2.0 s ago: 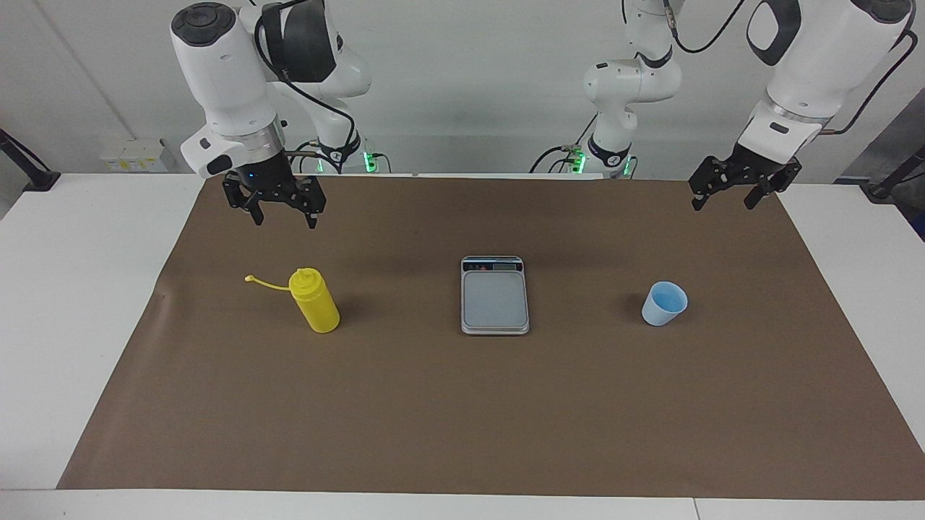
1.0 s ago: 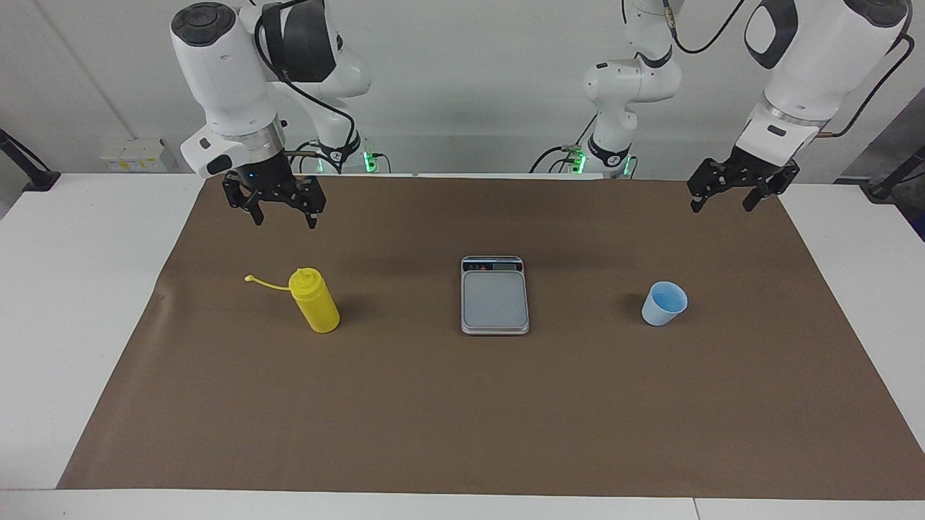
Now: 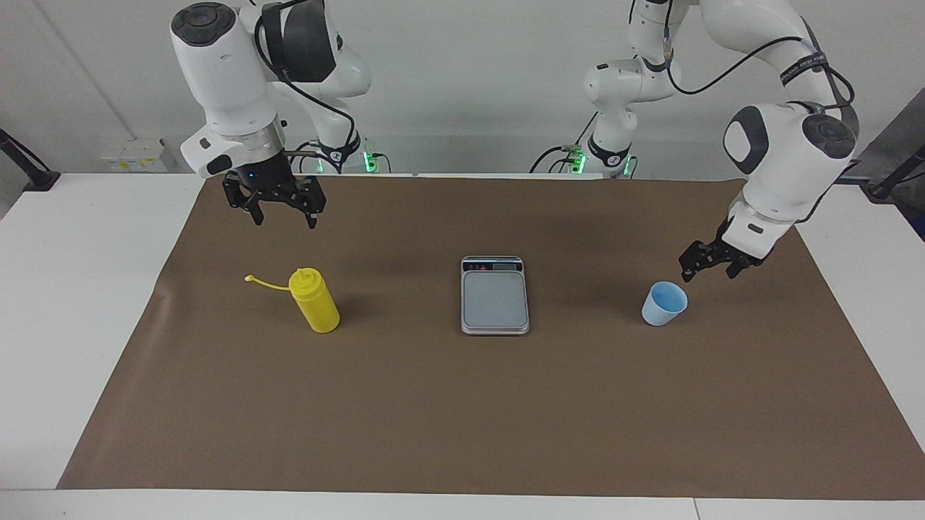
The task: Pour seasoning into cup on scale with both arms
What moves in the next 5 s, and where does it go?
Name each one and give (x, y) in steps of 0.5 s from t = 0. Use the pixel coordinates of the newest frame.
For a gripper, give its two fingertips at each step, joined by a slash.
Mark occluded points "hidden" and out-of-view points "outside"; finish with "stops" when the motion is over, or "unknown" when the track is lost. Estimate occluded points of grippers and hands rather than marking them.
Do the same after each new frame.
blue plastic cup: (663, 303) (663, 303) (663, 303) (666, 303) (679, 297) (639, 286) (547, 285) (499, 287) (496, 292) (498, 296) (501, 299)
robot's left gripper: (688, 278)/(730, 274) (675, 297)/(711, 290) (666, 303)/(699, 296) (676, 303)/(680, 303) (703, 295)/(704, 295) (652, 286)/(653, 286) (558, 282)/(560, 282) (514, 285)/(516, 285) (511, 291)/(512, 291) (513, 295)/(514, 295) (508, 297)/(522, 295)

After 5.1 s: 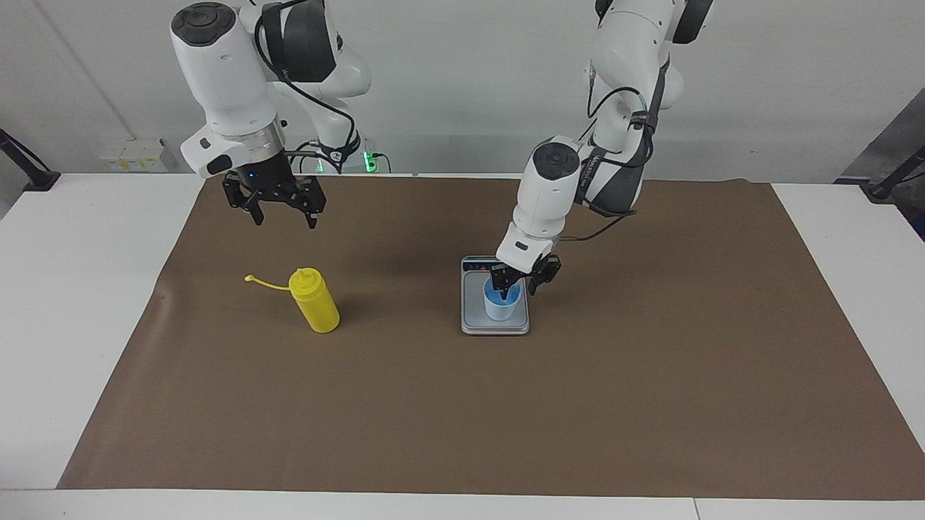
robot's left gripper: (504, 297)/(529, 294) (558, 290)/(601, 283) (641, 263)/(689, 262) (695, 223)/(745, 223) (699, 210)/(749, 211) (711, 206)/(761, 207) stops
robot's right gripper: (262, 221)/(311, 225) (262, 221)/(311, 225) (262, 221)/(311, 225) (259, 221)/(308, 225) (212, 221)/(258, 230) (199, 238)/(232, 254) (223, 267)/(237, 295) (246, 288)/(246, 322) (264, 299)/(258, 334) (281, 298)/(273, 334) (298, 291)/(292, 327)

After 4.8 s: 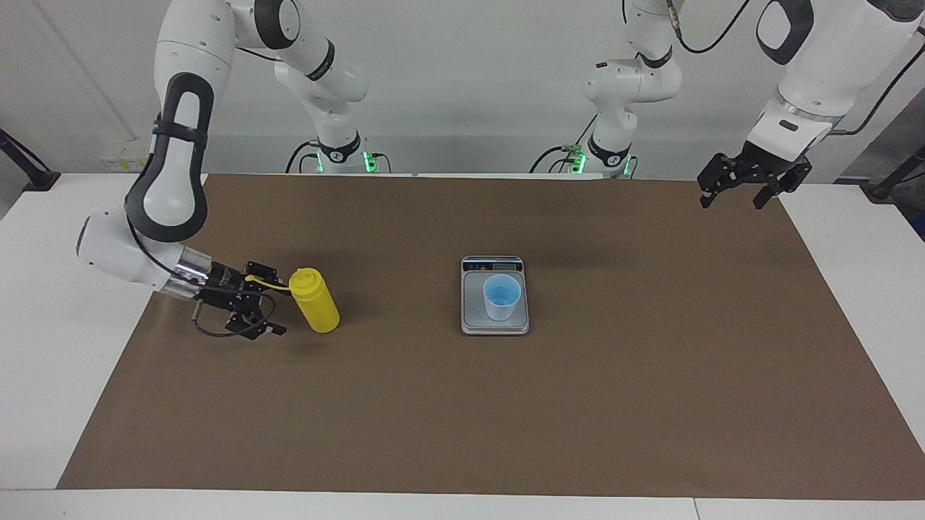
yellow squeeze bottle: (314, 299) (315, 299) (316, 299) (320, 303) (322, 310) (361, 314) (404, 322) (441, 333) (451, 335) (458, 337) (462, 340)
robot's right gripper: (292, 295)/(285, 330) (305, 287)/(298, 322) (316, 283)/(311, 317) (325, 289)/(324, 311) (326, 295)/(324, 316) (371, 300)/(368, 320) (419, 311)/(417, 329) (452, 324)/(457, 337) (462, 322)/(475, 332) stops

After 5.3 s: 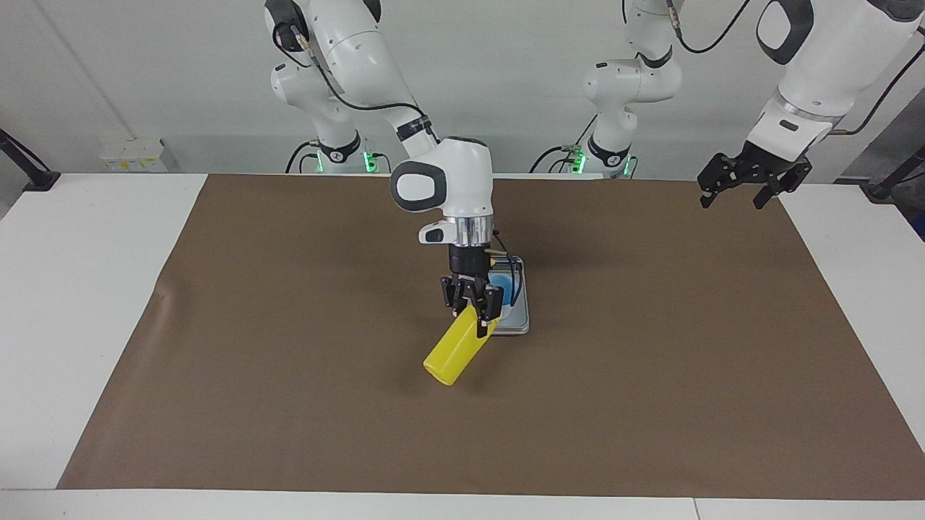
yellow squeeze bottle: (462, 342) (459, 345) (459, 348) (459, 350) (455, 349) (446, 342) (430, 332) (401, 318) (367, 302) (347, 297) (334, 300)
robot's right gripper: (463, 331)/(481, 338) (461, 333)/(479, 340) (458, 338)/(478, 343) (458, 339)/(479, 344) (459, 338)/(477, 344) (450, 333)/(464, 342) (438, 323)/(447, 334) (410, 305)/(420, 319) (370, 284)/(378, 301) (349, 282)/(351, 299) (342, 288)/(344, 306)

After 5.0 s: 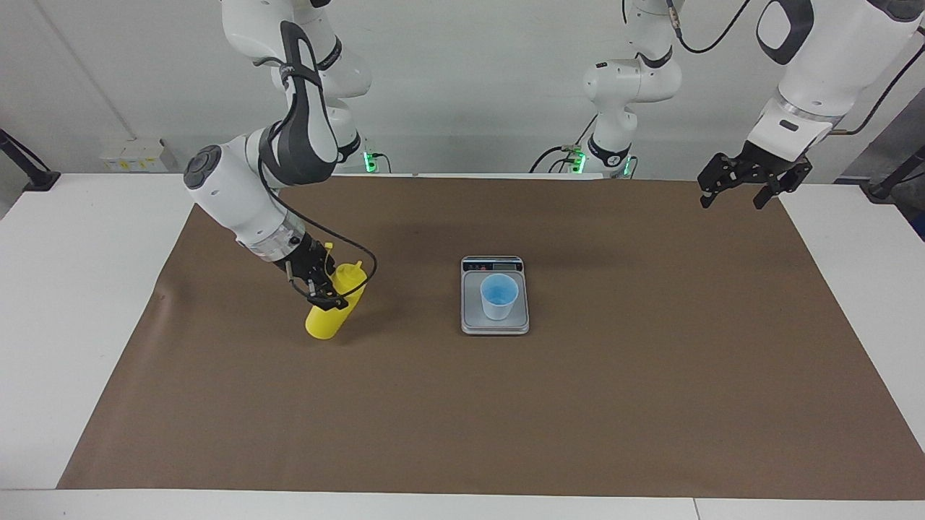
robot's right gripper: (342, 288)/(344, 306) (344, 294)/(341, 313) (345, 294)/(338, 314) (342, 288)/(327, 320) (330, 281)/(315, 317) (303, 269)/(296, 302) (295, 260)/(307, 287) (282, 260)/(310, 278) (265, 246)/(303, 261) (254, 246)/(297, 258) (253, 236)/(299, 246)

